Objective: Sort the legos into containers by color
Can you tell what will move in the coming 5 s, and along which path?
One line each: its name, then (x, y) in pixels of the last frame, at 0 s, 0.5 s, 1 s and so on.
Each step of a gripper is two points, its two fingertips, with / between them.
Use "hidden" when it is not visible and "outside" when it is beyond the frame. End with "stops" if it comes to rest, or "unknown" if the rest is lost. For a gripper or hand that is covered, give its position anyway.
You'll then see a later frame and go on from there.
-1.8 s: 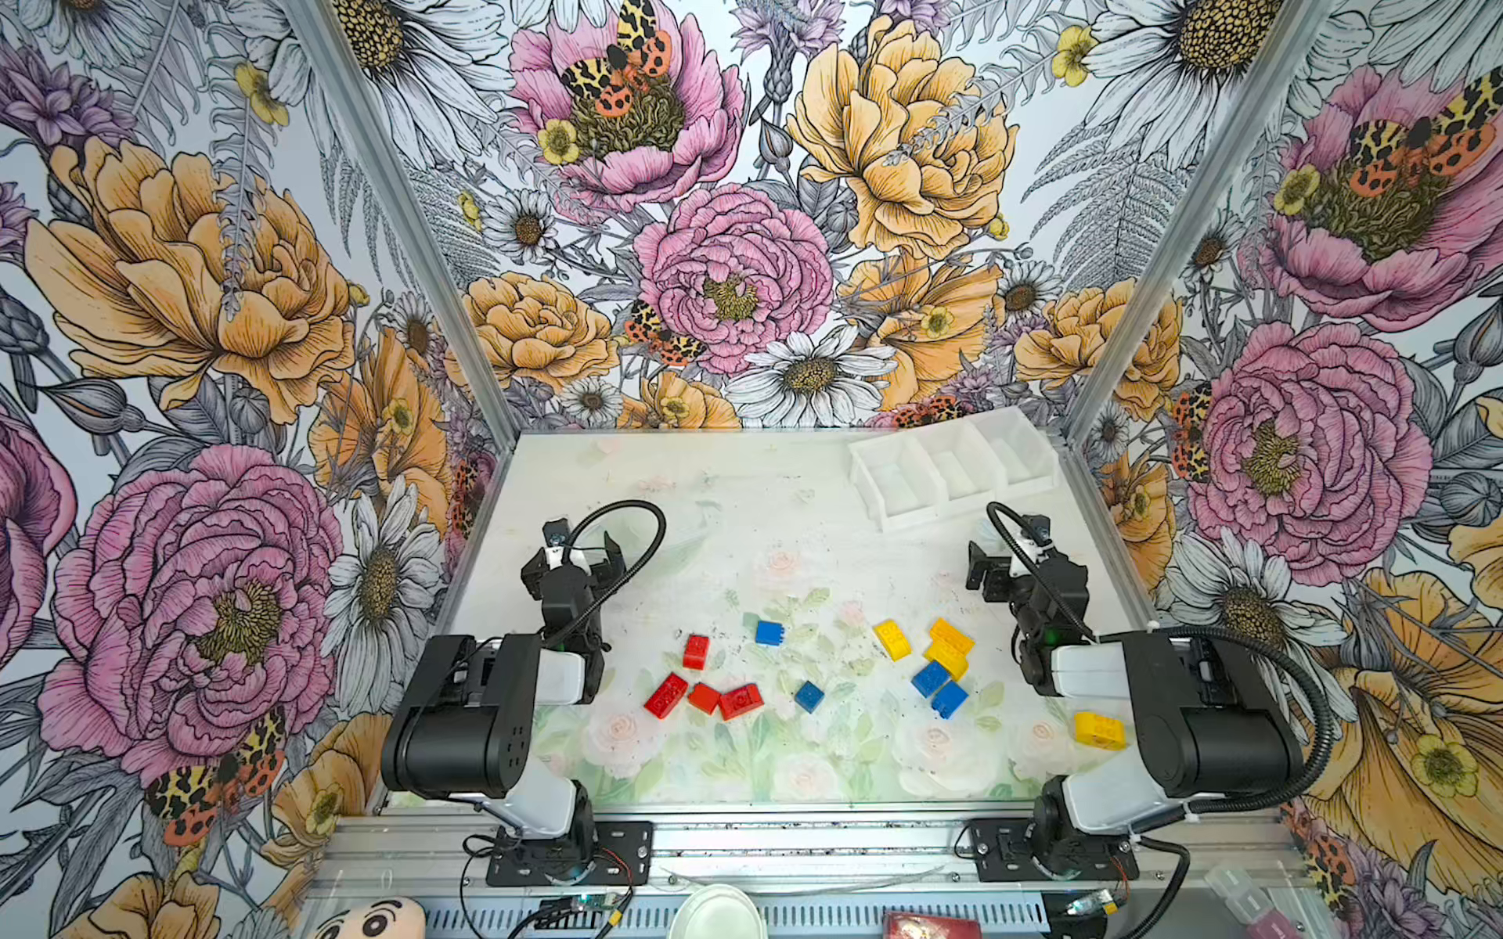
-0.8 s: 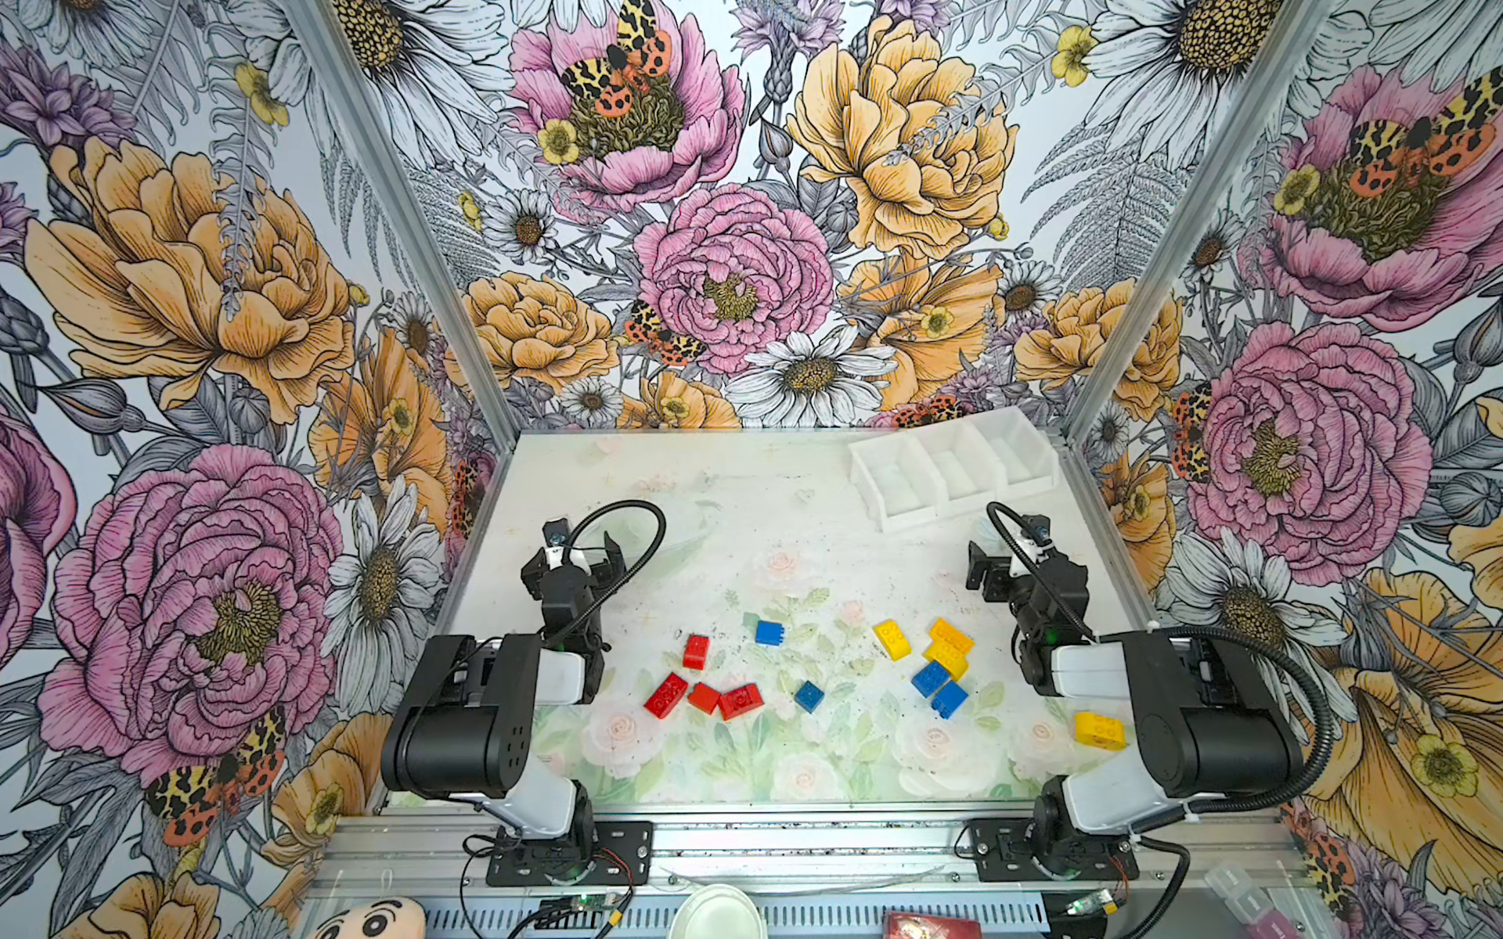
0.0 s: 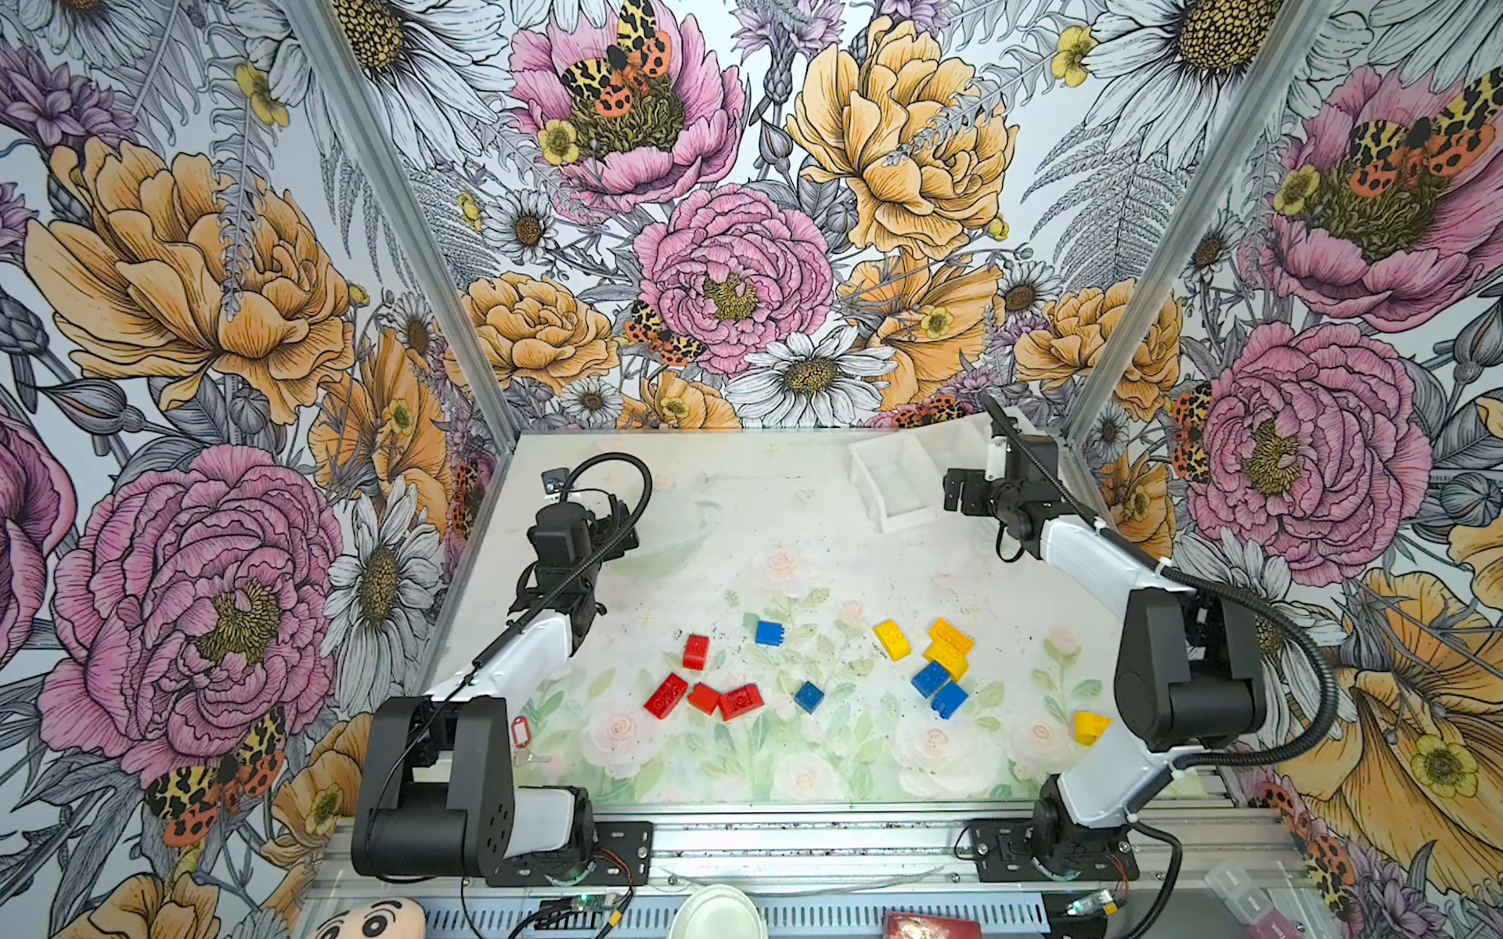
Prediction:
white three-compartment tray: (951, 467) (951, 467) (949, 469) (904, 487) (856, 509) (820, 530) stops
robot's left gripper: (565, 519)/(623, 505) (584, 523)/(640, 510) (587, 524)/(643, 511) (587, 524)/(643, 511) (581, 533)/(636, 518) (578, 537)/(634, 522) (578, 540)/(634, 524) (588, 540)/(644, 526) (592, 539)/(647, 525) stops
robot's right gripper: (946, 480)/(1001, 484) (918, 475)/(966, 475) (916, 488)/(940, 486) (882, 501)/(893, 500) (823, 533)/(835, 532) (781, 557)/(793, 557) (765, 556)/(791, 555) (820, 542)/(860, 549) (946, 610)/(1000, 647) (1040, 672)/(1082, 736) (1097, 695)/(1123, 765)

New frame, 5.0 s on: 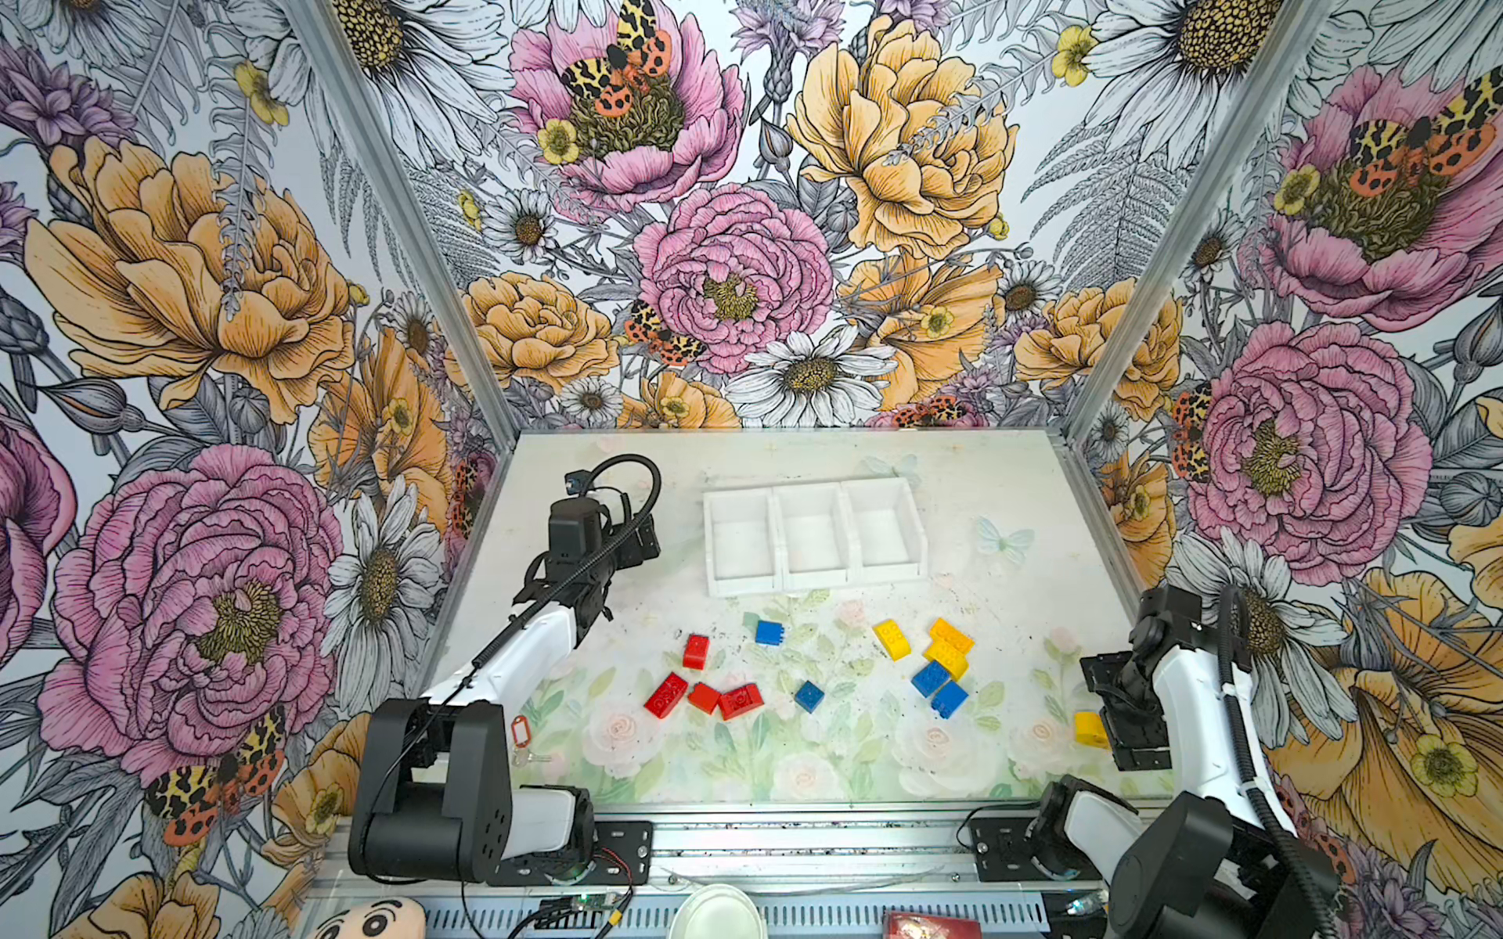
yellow lego brick: (1099, 730) (1099, 730) (1097, 728) (1087, 715) (1038, 635) (977, 573) (914, 534) (882, 522) (869, 542) stops
robot's left gripper: (597, 532)/(652, 519) (601, 533)/(655, 520) (603, 533)/(658, 521) (603, 539)/(657, 526) (602, 545)/(656, 531) (605, 555)/(658, 539) (609, 560)/(663, 545) (616, 567)/(670, 553) stops
robot's right gripper: (1097, 695)/(1123, 765) (1098, 704)/(1117, 766) (1091, 702)/(1105, 750) (1087, 712)/(1095, 734) (1044, 621)/(1058, 639) (941, 529)/(960, 537) (891, 514)/(910, 517) (875, 524)/(901, 526) (873, 528)/(905, 530) (901, 590)/(946, 588) (923, 630)/(970, 623)

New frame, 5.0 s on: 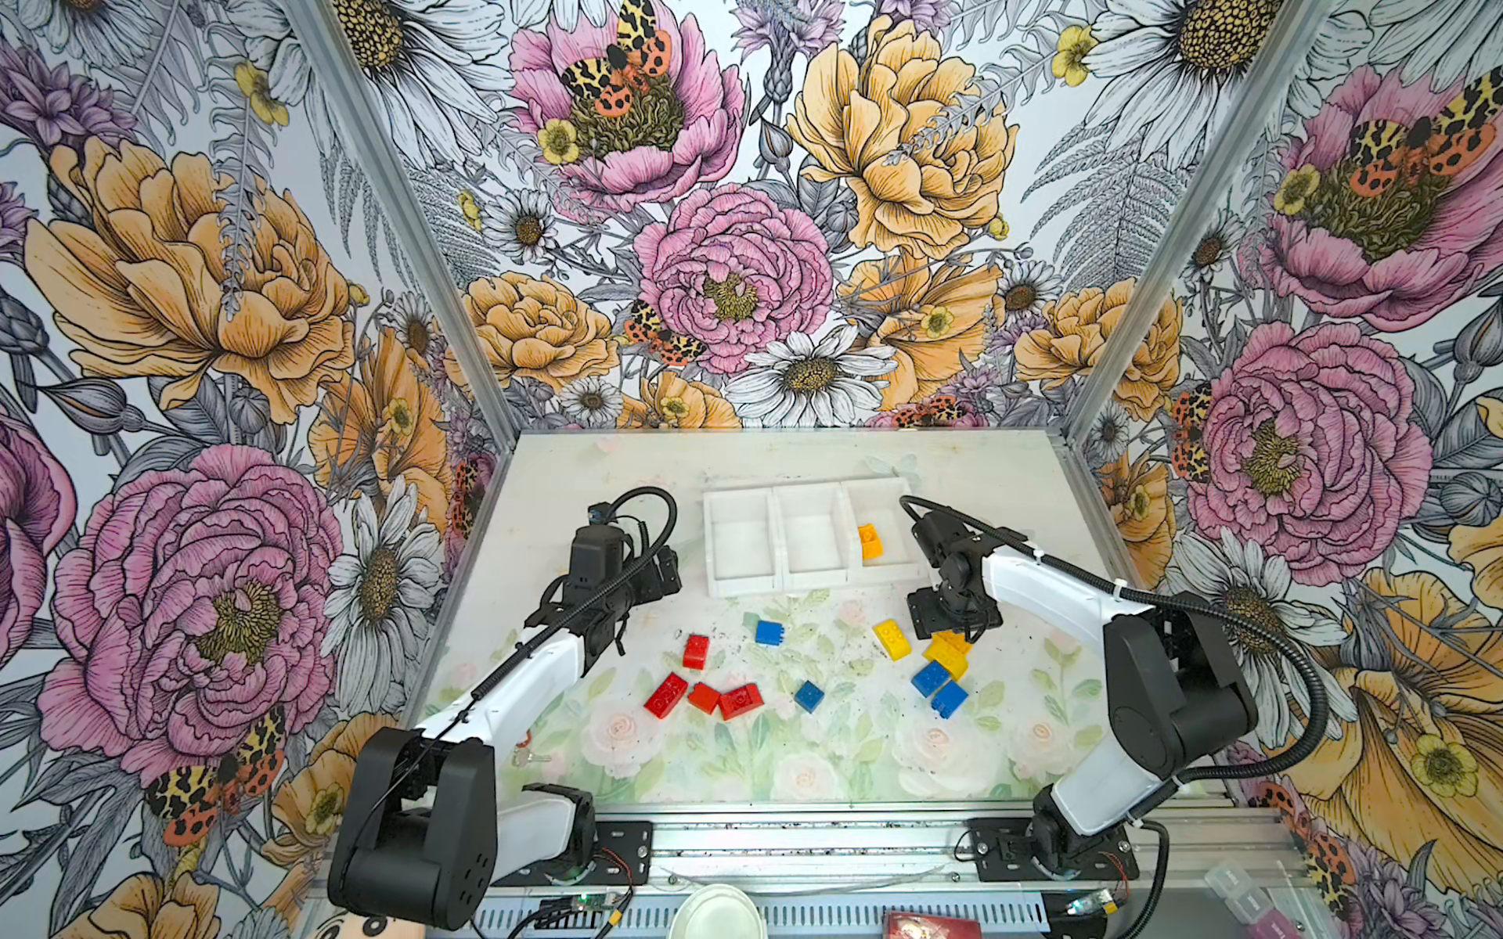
yellow lego brick: (951, 636) (958, 637) (963, 640) (960, 639) (951, 616) (904, 528) (896, 528) (893, 532) (904, 549) stops
robot's left gripper: (622, 571)/(676, 557) (622, 571)/(676, 557) (622, 571)/(676, 557) (622, 571)/(676, 557) (622, 571)/(676, 557) (626, 572)/(680, 559) (628, 572)/(682, 559) (633, 578)/(687, 565) (644, 590)/(699, 580) (665, 627)/(716, 623) (681, 642)/(725, 642)
robot's right gripper: (923, 630)/(970, 623) (935, 634)/(982, 624) (947, 636)/(988, 631) (955, 641)/(975, 639) (946, 620)/(966, 619) (891, 524)/(910, 522) (879, 525)/(897, 521) (880, 526)/(900, 522) (875, 527)/(905, 521) (878, 546)/(921, 539) (885, 573)/(934, 569)

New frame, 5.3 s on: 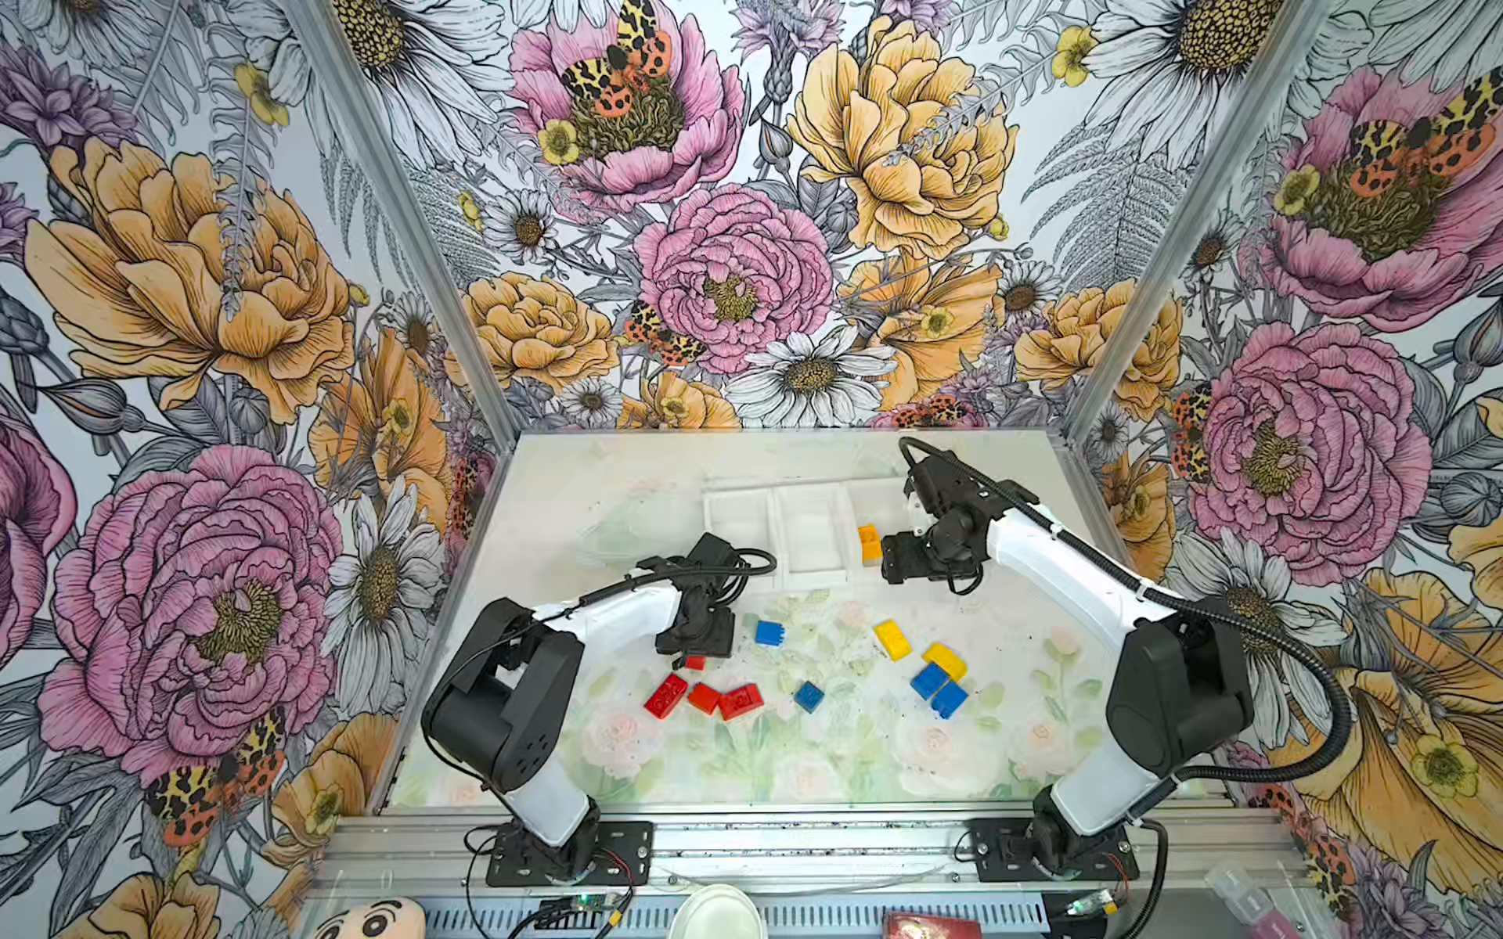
small red lego brick: (695, 650) (695, 650) (695, 650) hidden hidden (737, 561) stops
robot's left gripper: (685, 645)/(724, 647) (688, 648)/(711, 649) (693, 636)/(711, 638) (703, 576)/(722, 576) (729, 530)/(747, 530) (730, 543)/(749, 544) (727, 541)/(754, 541) (726, 522)/(758, 521) (712, 534)/(754, 530) (696, 552)/(740, 543) (695, 554)/(739, 543)
robot's right gripper: (886, 573)/(935, 570) (886, 577)/(936, 574) (888, 577)/(937, 575) (887, 577)/(937, 576) (889, 572)/(939, 572) (891, 574)/(942, 574) (892, 577)/(943, 577) (894, 587)/(945, 587) (895, 620)/(940, 615) (880, 639)/(917, 628) (883, 642)/(909, 633)

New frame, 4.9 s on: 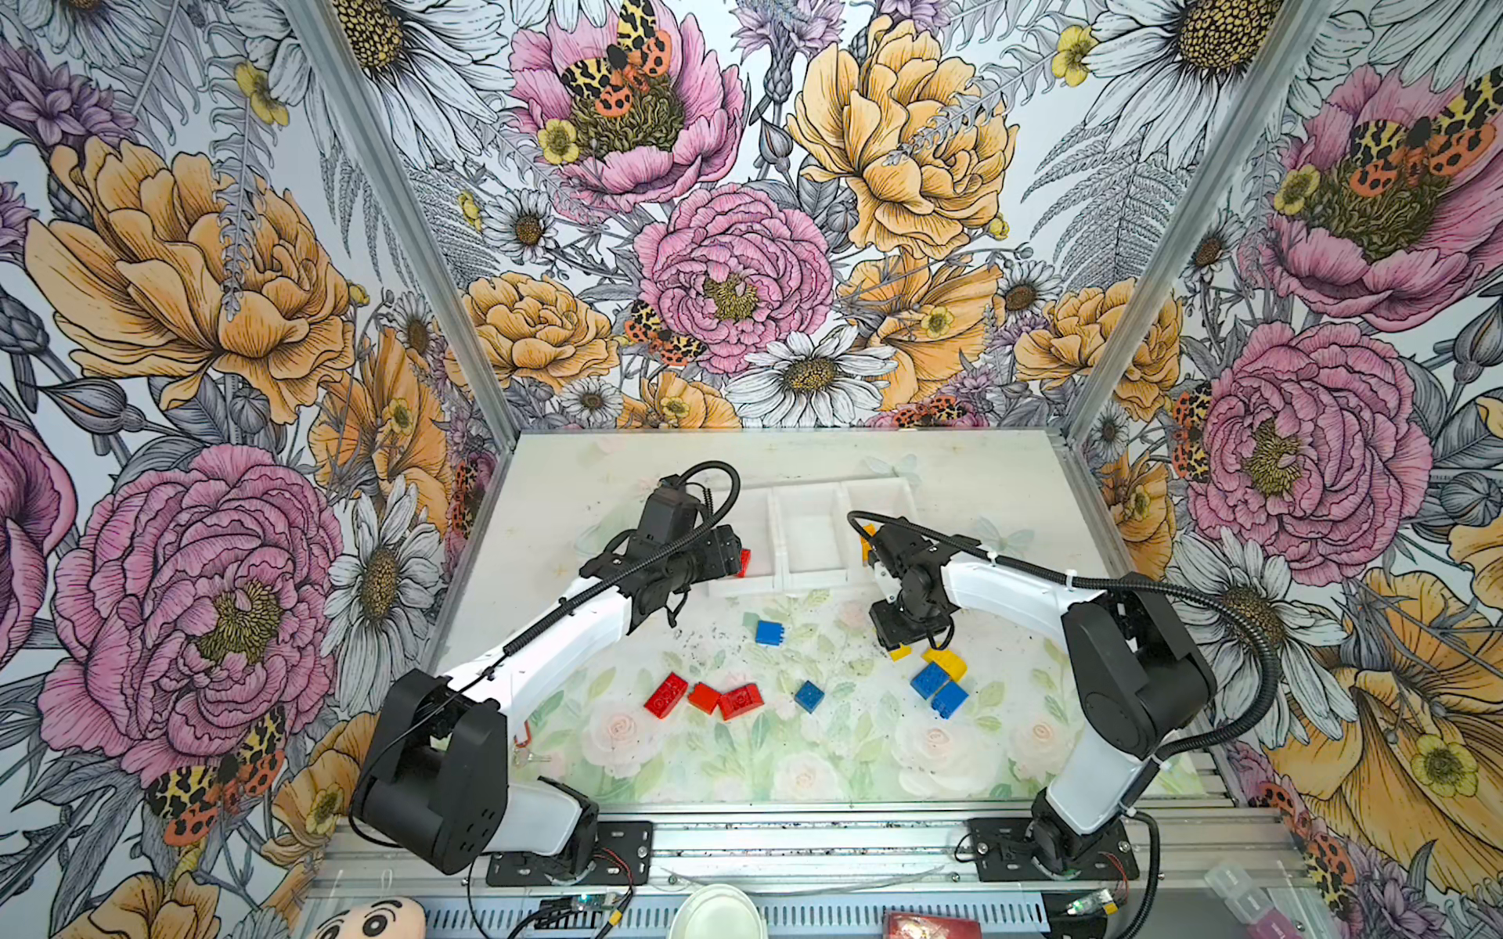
yellow lego brick: (895, 641) (895, 641) (897, 614) (899, 577) hidden (890, 528) stops
robot's left gripper: (695, 554)/(739, 544) (693, 557)/(737, 546) (688, 560)/(733, 548) (685, 566)/(732, 553) (683, 567)/(733, 553) (682, 571)/(735, 556) (677, 585)/(731, 571) (658, 639)/(713, 631) (643, 690)/(700, 684) (634, 688)/(687, 682) (643, 697)/(685, 691)
robot's right gripper: (882, 642)/(910, 633) (886, 641)/(903, 635) (888, 625)/(905, 620) (891, 526)/(909, 523) (880, 518)/(896, 514) (878, 518)/(898, 514) (875, 519)/(902, 512) (882, 529)/(918, 522) (883, 539)/(922, 533) stops

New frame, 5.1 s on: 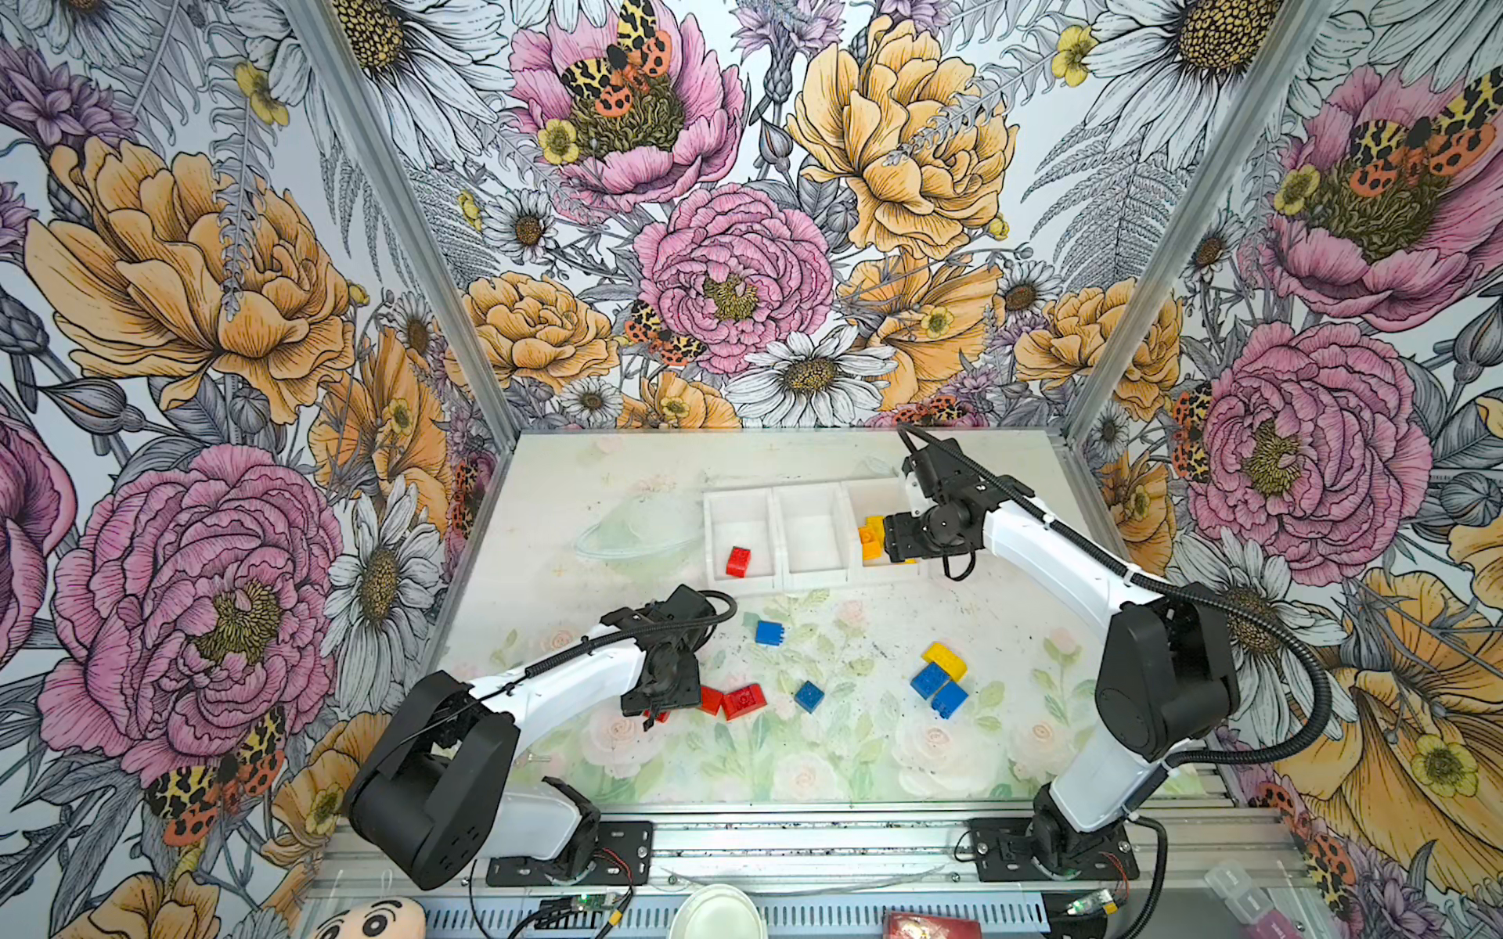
long red lego brick: (667, 700) (672, 697) hidden hidden hidden (754, 545) stops
robot's left gripper: (647, 702)/(687, 696) (658, 704)/(685, 700) (664, 689)/(684, 685) (704, 603)/(724, 600) (746, 531)/(764, 529) (744, 536)/(770, 534) stops
robot's right gripper: (887, 547)/(928, 542) (888, 548)/(930, 544) (892, 553)/(938, 550) (895, 567)/(943, 566) (898, 570)/(946, 570) (898, 573)/(947, 574) (900, 593)/(948, 599) (914, 644)/(960, 664) (928, 672)/(969, 696) (940, 691)/(977, 715) (952, 699)/(978, 715)

